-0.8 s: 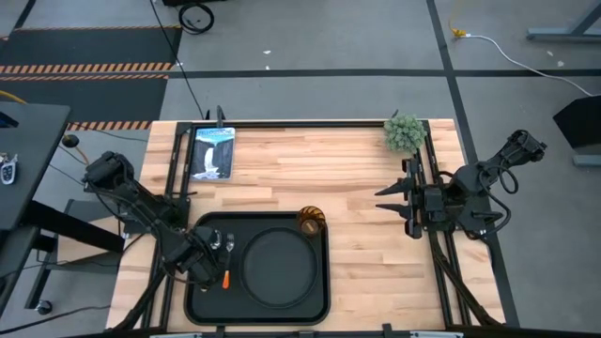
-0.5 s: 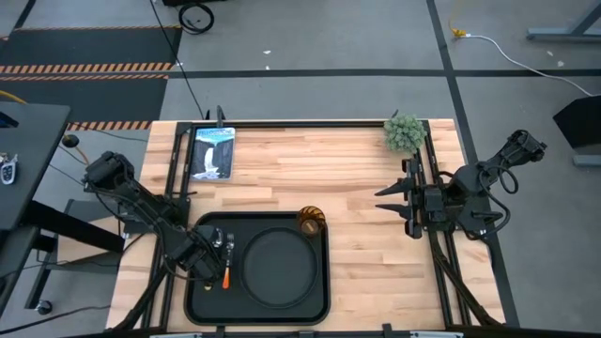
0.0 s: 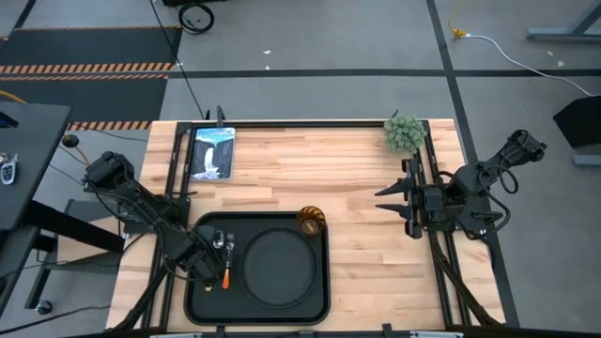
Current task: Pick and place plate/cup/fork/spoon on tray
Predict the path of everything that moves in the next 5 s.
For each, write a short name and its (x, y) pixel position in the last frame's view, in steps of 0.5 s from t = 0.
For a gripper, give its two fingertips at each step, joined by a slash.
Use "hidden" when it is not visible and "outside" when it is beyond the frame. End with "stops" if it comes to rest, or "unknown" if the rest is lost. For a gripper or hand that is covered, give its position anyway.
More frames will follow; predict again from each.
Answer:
robot's left gripper: (212, 260)/(218, 260) (225, 253)/(230, 257) (258, 214)/(262, 220) (280, 188)/(283, 195) (303, 172)/(304, 179) (303, 175)/(305, 182) (299, 178)/(300, 186) (287, 174)/(289, 180) (247, 204)/(244, 210) (226, 220)/(221, 226) (228, 222)/(224, 228)
robot's right gripper: (377, 206)/(376, 197) (391, 210)/(389, 201) (397, 219)/(393, 210) (392, 213)/(389, 206) (391, 202)/(390, 197) (389, 195)/(388, 190) (388, 179)/(388, 176) stops

